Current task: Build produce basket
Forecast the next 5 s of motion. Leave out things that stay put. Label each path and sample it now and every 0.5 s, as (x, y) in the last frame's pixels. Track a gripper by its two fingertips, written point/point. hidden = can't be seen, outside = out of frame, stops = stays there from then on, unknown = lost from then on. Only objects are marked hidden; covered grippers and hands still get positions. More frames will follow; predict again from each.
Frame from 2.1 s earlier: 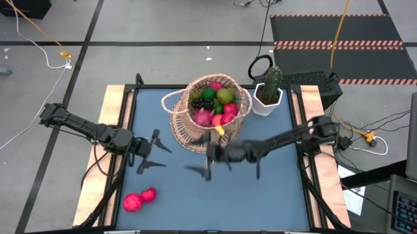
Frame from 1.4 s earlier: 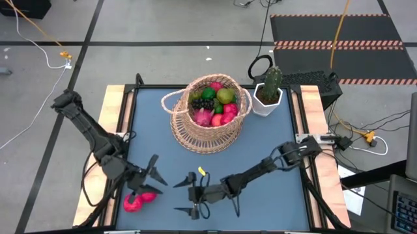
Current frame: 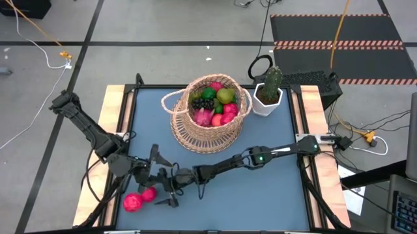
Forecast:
small red tomato: (149, 194) (146, 195) (147, 193) (149, 190) (150, 190) (150, 189) (150, 189) (150, 189) (146, 186) (141, 184) (137, 180)
robot's left gripper: (173, 167)/(168, 181) (174, 165)/(170, 178) (172, 161)/(169, 174) (173, 157)/(171, 173) (171, 158)/(170, 173) (168, 157)/(171, 169) (166, 156)/(170, 166) (166, 167)/(167, 178) (157, 179)/(156, 192) (147, 179)/(146, 191) (139, 172)/(140, 184)
robot's right gripper: (154, 204)/(148, 187) (152, 196)/(150, 185) (151, 184)/(151, 183) (169, 185)/(169, 185) (173, 188)/(173, 188) (200, 180)/(200, 177) (200, 175)/(200, 169) (202, 175)/(203, 169) (203, 172)/(204, 167) stops

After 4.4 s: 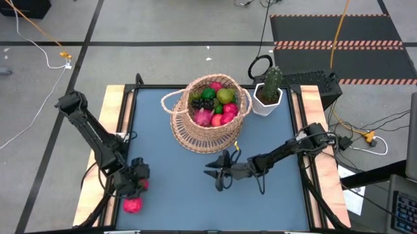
small red tomato: (141, 185) (135, 180) (150, 179) (164, 178) (179, 177) (180, 177) (180, 177) (181, 177) (188, 178) (199, 144) (205, 130)
robot's left gripper: (148, 178)/(147, 190) (140, 172)/(141, 184) (142, 169)/(142, 178) (175, 177)/(172, 187) (186, 176)/(184, 186) (188, 177)/(185, 187) (189, 175)/(185, 186) (189, 175)/(186, 185) (188, 172)/(185, 184) (175, 149)/(178, 166) (169, 165)/(172, 176)
robot's right gripper: (203, 171)/(204, 167) (203, 171)/(204, 166) (202, 170)/(204, 166) (193, 174)/(195, 166) (183, 186)/(185, 177) (182, 178)/(182, 169) (180, 181)/(181, 173) (181, 183)/(183, 176) (185, 185)/(188, 176) (193, 154)/(200, 143) (203, 104)/(211, 96)

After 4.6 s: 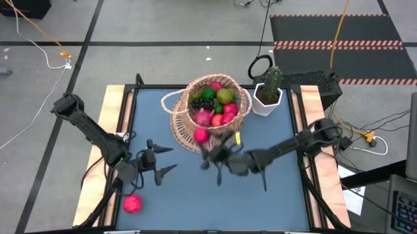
small red tomato: (201, 136) (206, 129) (211, 122) (212, 125) stops
large red pomegranate: (132, 204) (132, 204) (132, 204) (132, 204) (131, 205) (127, 208) (123, 211) (121, 213) (120, 216) stops
robot's left gripper: (174, 149)/(178, 165) (168, 167)/(172, 178) (169, 170)/(171, 184) (184, 184)/(181, 201) (188, 173)/(191, 188) (152, 190)/(159, 201) (130, 201)/(138, 213) (122, 200)/(127, 214) (118, 204)/(126, 216) (119, 211)/(124, 220) (124, 211)/(126, 217)
robot's right gripper: (197, 140)/(204, 130) (203, 102)/(212, 94) (203, 100)/(216, 89) (189, 165)/(192, 145) (195, 202)/(193, 183) (191, 203)/(190, 185) (193, 203)/(191, 185) (193, 204)/(191, 186) stops

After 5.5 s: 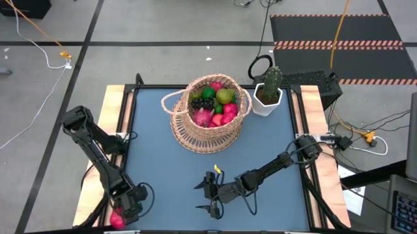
large red pomegranate: (119, 218) (123, 220) (121, 219) (122, 218) (121, 218) (121, 218) (121, 220) (123, 220) (124, 220) (126, 220) (128, 220)
robot's left gripper: (125, 209)/(126, 215) (137, 204)/(140, 213) (141, 193)/(146, 207) (142, 193)/(154, 202) (124, 205)/(139, 215) (112, 213)/(127, 222) (110, 212)/(125, 223) (116, 214)/(131, 223) (120, 210)/(134, 220) (140, 202)/(146, 207) (152, 206)/(155, 211)

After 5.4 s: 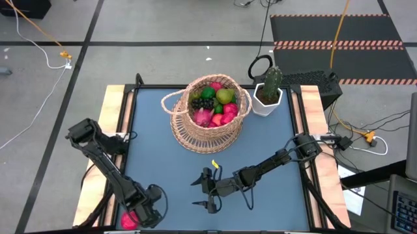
large red pomegranate: (130, 220) (126, 220) (126, 220) (127, 218) (129, 217) (130, 219) (130, 217) (144, 209) (163, 200) (185, 194) (190, 187)
robot's left gripper: (143, 208)/(152, 219) (126, 206)/(137, 217) (122, 212)/(132, 225) (121, 213)/(125, 229) (128, 205)/(131, 221) (130, 211)/(131, 228) (126, 209)/(130, 228) (131, 209)/(135, 226) (168, 189)/(170, 205) (190, 182)/(189, 199) (197, 176)/(195, 192)
robot's right gripper: (191, 203)/(190, 185) (191, 204)/(190, 186) (191, 204)/(190, 186) (192, 204)/(191, 187) (192, 204)/(192, 186) (193, 205)/(192, 188) (194, 206)/(192, 189) (193, 206)/(191, 189) (190, 206)/(188, 190) (186, 198)/(189, 184) (187, 191)/(192, 177)

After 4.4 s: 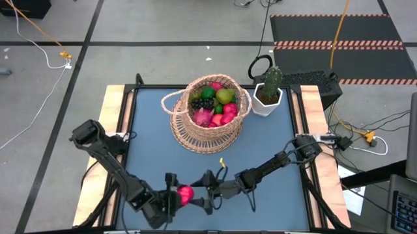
large red pomegranate: (184, 195) (189, 188) (194, 182) (200, 156) (206, 117) (210, 95) (211, 99) (214, 99) (216, 104) (217, 107) (218, 109)
robot's left gripper: (188, 185)/(187, 202) (196, 177)/(195, 193) (199, 175)/(196, 193) (191, 159)/(192, 179) (179, 124)/(188, 141) (181, 111)/(190, 126) (177, 108)/(185, 123) (176, 108)/(183, 123) (176, 109)/(183, 124) (175, 110)/(183, 124) (162, 107)/(168, 119)
robot's right gripper: (187, 199)/(189, 184) (187, 191)/(192, 178) (189, 187)/(195, 175) (203, 174)/(210, 160) (202, 106)/(213, 94) (205, 101)/(214, 89) (207, 107)/(216, 94) (209, 104)/(217, 94) (210, 110)/(219, 98) (215, 107)/(224, 93) (226, 123)/(232, 107)

